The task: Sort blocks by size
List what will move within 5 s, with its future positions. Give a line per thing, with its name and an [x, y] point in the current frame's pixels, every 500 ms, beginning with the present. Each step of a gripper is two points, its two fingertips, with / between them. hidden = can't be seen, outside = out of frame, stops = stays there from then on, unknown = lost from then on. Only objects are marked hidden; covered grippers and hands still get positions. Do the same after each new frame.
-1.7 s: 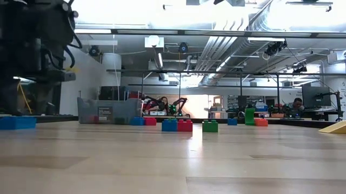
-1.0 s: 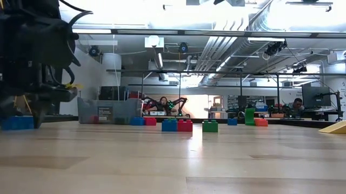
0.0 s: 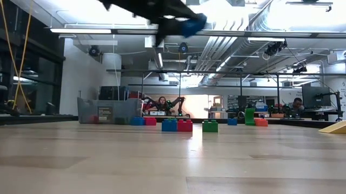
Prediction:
robot's left gripper: [197, 30]/[199, 22] outside outside [320, 39]/outside [66, 89]/[11, 61] outside outside outside [175, 33]/[177, 24] outside outside

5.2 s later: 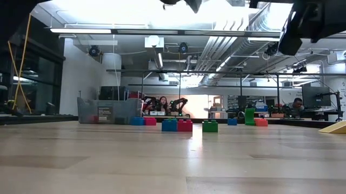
orange block: [261, 122] [261, 122] [261, 122] [261, 122] [261, 122] [261, 122] [262, 122] [278, 106] [276, 71] hidden hidden
robot's left gripper: outside [207, 43]/outside [52, 59]/[46, 14] [89, 18]/outside [108, 22]/[115, 2] [114, 20]/[122, 3] [117, 19]/[124, 2] [113, 6]/outside outside [102, 0]/outside [102, 0]/outside
robot's right gripper: outside outside [223, 28]/[243, 31] [255, 99]/[278, 96] [253, 117]/[275, 118] [253, 122]/[274, 122] [255, 128]/[270, 128] [272, 117]/[280, 116] [283, 28]/[289, 40] outside outside

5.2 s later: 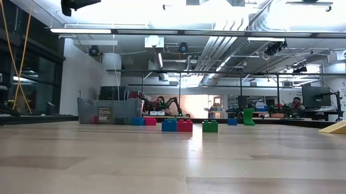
tall curved green block: [249, 117] [249, 117] [249, 117] [249, 117] [249, 117] [241, 88] hidden hidden hidden hidden hidden
robot's right gripper: outside [233, 84]/[251, 91] [237, 106]/[253, 105] [241, 116]/[256, 115] [243, 118]/[253, 118] [234, 87]/[240, 89] outside outside outside [325, 74]/[323, 77] outside/[334, 112]

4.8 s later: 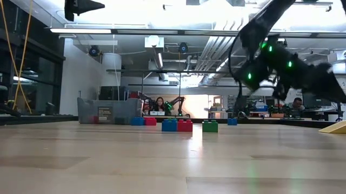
robot's left gripper: [106, 6]/outside [106, 6]/outside [106, 6]/outside [106, 6]/outside [106, 6]/outside [106, 5]/outside [107, 4]/outside [106, 4]/outside [110, 9]/outside [116, 16]/outside [121, 5]/outside
robot's right gripper: outside/[342, 102] outside/[332, 117] outside outside/[345, 130] outside/[344, 115] outside outside outside [230, 99]/[242, 99] [222, 113]/[230, 112] [232, 124]/[236, 122]

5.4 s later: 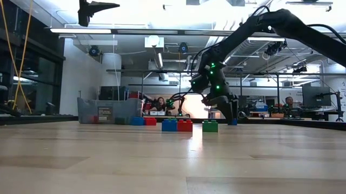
small blue block: [232, 122] [234, 122] [237, 121] [233, 108] [190, 100] [150, 86] [126, 87] hidden hidden hidden hidden
robot's left gripper: [120, 5]/outside [121, 3]/outside [121, 2]/outside [121, 2]/outside [121, 2]/outside [121, 2]/outside outside outside [133, 23]/outside [149, 94]/[156, 93] [151, 106]/[151, 106]
robot's right gripper: [232, 124]/[236, 122] [233, 124]/[236, 122] [237, 121]/[238, 121] [232, 106]/[233, 106] [201, 101]/[201, 101] [139, 68]/[139, 68] [128, 81]/[128, 81] [125, 80]/[129, 88] [148, 54]/[154, 66] [179, 22]/[185, 33] [181, 13]/[187, 25]

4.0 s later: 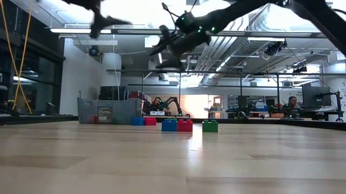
long red block: [150, 121] [150, 121] [150, 121] [149, 121] [145, 122] [140, 124] [138, 124] [138, 124] [138, 124] [136, 124] [141, 123]
robot's left gripper: [133, 23]/outside [149, 94]/[156, 93] [151, 106]/[151, 106] [149, 116]/[149, 116] [154, 119]/[154, 119] [142, 108]/[142, 108] [152, 87]/[152, 86] [129, 111]/[140, 111] [131, 116]/[148, 115] [129, 127]/[147, 125] [138, 126]/[144, 125]
robot's right gripper: [148, 54]/[154, 66] [179, 22]/[185, 33] [181, 13]/[187, 25] [180, 13]/[187, 24] [181, 14]/[187, 25] [181, 14]/[187, 25] stops

